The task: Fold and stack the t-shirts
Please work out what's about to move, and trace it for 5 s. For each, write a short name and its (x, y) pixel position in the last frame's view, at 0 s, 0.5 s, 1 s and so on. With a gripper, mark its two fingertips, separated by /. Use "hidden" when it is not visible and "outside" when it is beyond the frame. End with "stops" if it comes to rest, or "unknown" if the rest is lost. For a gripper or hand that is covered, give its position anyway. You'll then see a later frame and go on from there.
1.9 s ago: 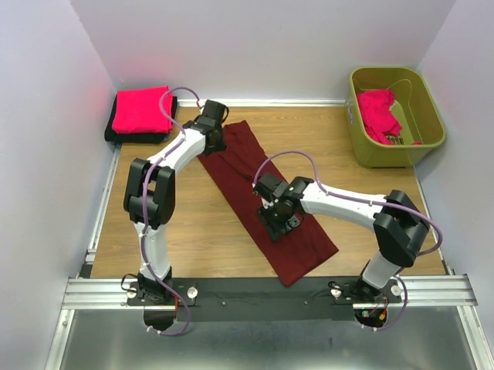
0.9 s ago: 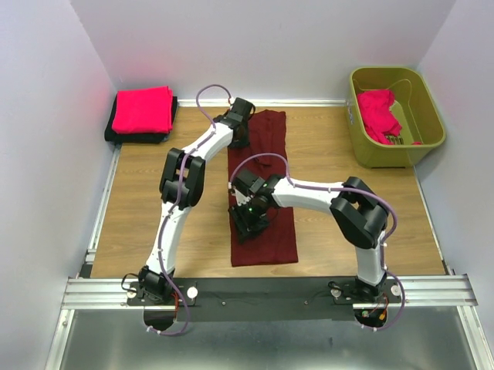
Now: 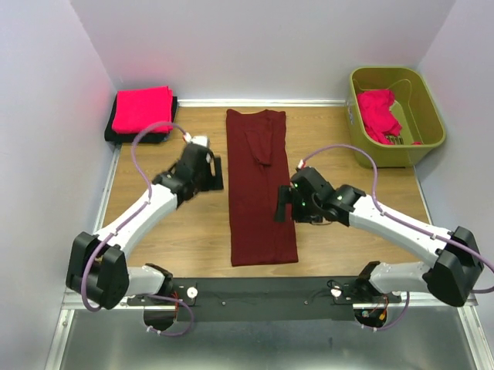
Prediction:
maroon t-shirt: (261, 189) (261, 189) (261, 189) (261, 189) (262, 193) (263, 191) (262, 177) (261, 170) stops
robot's left gripper: (199, 182)/(221, 182) (221, 240)/(239, 238) (226, 255)/(243, 253) (229, 259)/(242, 258) (236, 260)/(236, 260) (236, 265)/(236, 265) (232, 194)/(232, 194) (226, 177)/(226, 177) (227, 177)/(227, 177) (216, 175)/(228, 174) (239, 196)/(239, 196)
robot's right gripper: (275, 218)/(299, 219) (289, 251)/(303, 253) (287, 254)/(297, 256) (292, 256)/(292, 256) (293, 257)/(293, 257) (300, 262)/(300, 262) (296, 194)/(296, 194) (289, 177)/(289, 177) (288, 179)/(288, 179) (288, 176)/(299, 177) (263, 181)/(267, 180)

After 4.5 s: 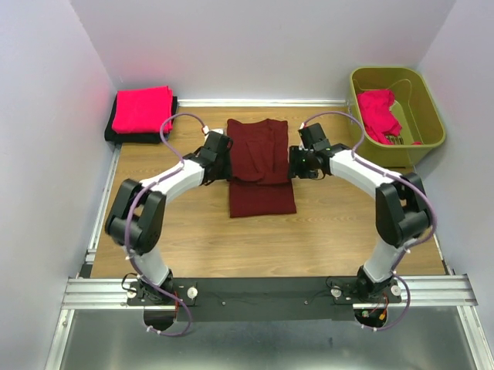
robot's left gripper: (216, 175)/(228, 174) (239, 196)/(239, 196) (242, 207)/(242, 207) (238, 215)/(238, 215) (234, 173)/(234, 173) (233, 173)/(233, 173) (240, 186)/(240, 186) (236, 217)/(236, 217) (228, 203)/(228, 203) (221, 203)/(221, 203) (225, 199)/(225, 199)
robot's right gripper: (288, 176)/(299, 177) (263, 181)/(267, 180) (260, 183)/(263, 182) (270, 142)/(275, 142) (268, 160)/(271, 161) (277, 169)/(280, 170) (269, 185)/(271, 186) (281, 218)/(283, 220) (262, 206)/(264, 208) (247, 223)/(249, 224) (256, 202)/(263, 202)

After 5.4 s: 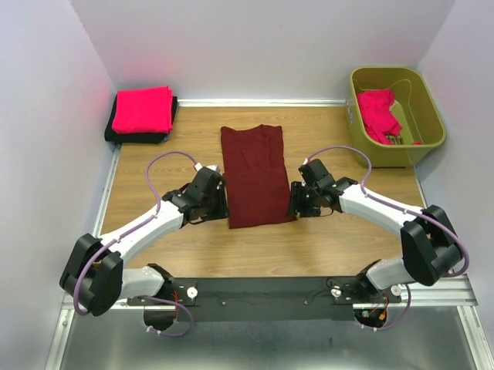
maroon t-shirt: (256, 177) (256, 177) (256, 177) (256, 177) (256, 177) (258, 195) (258, 218) (255, 202) (253, 196) (251, 193) (249, 193)
robot's left gripper: (220, 215)/(229, 214) (218, 219)/(230, 218) (218, 221)/(230, 220) (228, 222)/(237, 221) (230, 224)/(239, 224) (243, 242)/(243, 242) (251, 264)/(251, 264) (239, 235)/(239, 235) (231, 212)/(231, 212) (220, 193)/(220, 193) (213, 194)/(218, 193)
robot's right gripper: (287, 214)/(299, 215) (289, 217)/(301, 218) (291, 218)/(291, 218) (291, 218)/(291, 218) (291, 218)/(291, 218) (298, 233)/(298, 233) (310, 236)/(310, 236) (292, 199)/(292, 199) (278, 176)/(278, 176) (262, 163)/(262, 163) (259, 170)/(261, 170)

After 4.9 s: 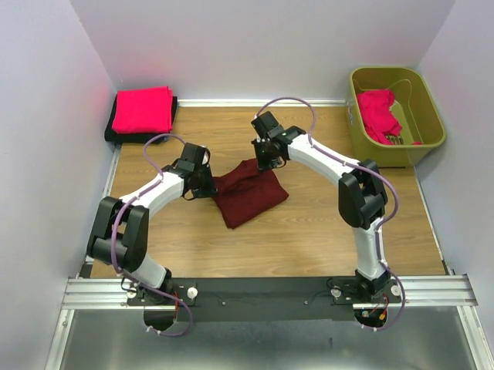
robot's left gripper: (215, 194)/(216, 193) (201, 176)/(214, 174) (202, 189)/(216, 187) (203, 184)/(216, 183) (207, 181)/(215, 182) (211, 183)/(211, 183) (212, 172)/(212, 172) (215, 172)/(215, 172) (210, 163)/(218, 164) (204, 150)/(206, 150) (215, 159)/(216, 159)
robot's right gripper: (259, 170)/(260, 170) (264, 163)/(278, 160) (259, 159)/(268, 154) (249, 158)/(255, 152) (248, 165)/(251, 160) (250, 161)/(250, 161) (254, 153)/(254, 153) (263, 156)/(263, 156) (266, 157)/(266, 157) stops

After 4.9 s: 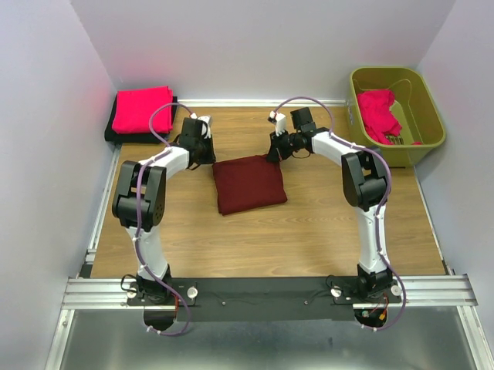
robot's left gripper: (213, 159)/(215, 159) (219, 163)/(219, 163) (221, 163)/(221, 163) (221, 163)/(221, 163) (221, 163)/(221, 163) (215, 161)/(220, 161) (216, 143)/(219, 142) (229, 168)/(230, 168) (225, 163)/(226, 162) (239, 202)/(240, 202) (226, 194)/(228, 193)
robot's right gripper: (267, 160)/(267, 160) (267, 160)/(267, 160) (268, 156)/(268, 156) (272, 156)/(272, 156) (276, 156)/(276, 156) (276, 156)/(282, 154) (268, 140)/(276, 138) (261, 160)/(266, 160) (270, 155)/(276, 157) (269, 187)/(273, 189) (278, 185)/(282, 187)

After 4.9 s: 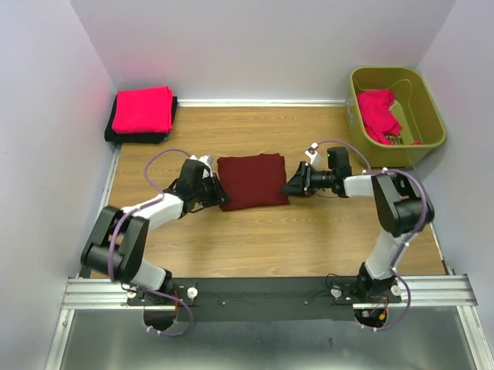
robot's left gripper: (228, 199)/(230, 198) (194, 165)/(204, 164) (177, 163)/(196, 160) (174, 161)/(193, 159) (171, 163)/(191, 160) (143, 169)/(167, 159) (144, 174)/(166, 164) (172, 182)/(191, 173) (212, 189)/(225, 179) (226, 194)/(236, 183) (233, 190)/(241, 181)
robot's right gripper: (280, 191)/(284, 193) (235, 189)/(239, 190) (236, 193)/(240, 197) (240, 171)/(244, 175) (241, 171)/(250, 170) (224, 210)/(236, 199) (225, 210)/(234, 198) (233, 202)/(233, 202) (237, 193)/(237, 193) stops

